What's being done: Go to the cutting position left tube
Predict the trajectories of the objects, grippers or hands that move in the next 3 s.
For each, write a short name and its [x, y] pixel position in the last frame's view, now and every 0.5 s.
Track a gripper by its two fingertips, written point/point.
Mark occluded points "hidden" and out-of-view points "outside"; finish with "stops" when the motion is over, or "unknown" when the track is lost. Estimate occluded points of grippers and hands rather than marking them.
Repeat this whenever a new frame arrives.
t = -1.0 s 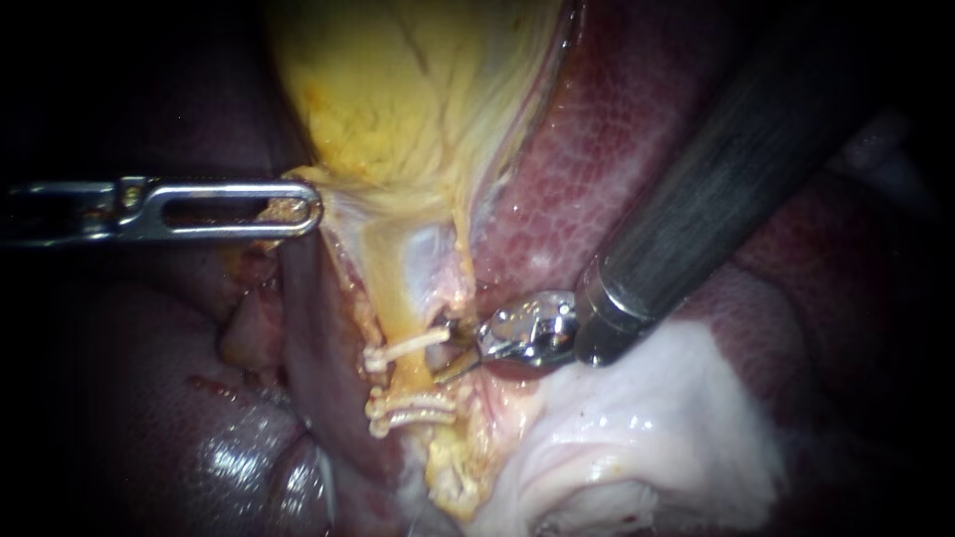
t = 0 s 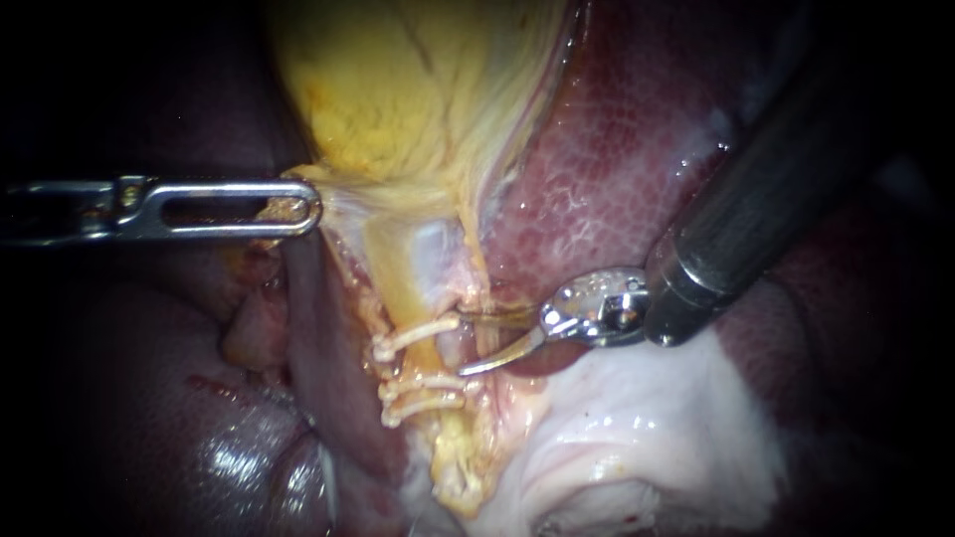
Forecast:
right gripper: [460, 371]/[452, 313] [433, 377]/[431, 318] [412, 406]/[415, 352] [393, 417]/[396, 361] [368, 421]/[375, 370] [350, 422]/[361, 375] [346, 421]/[358, 374]

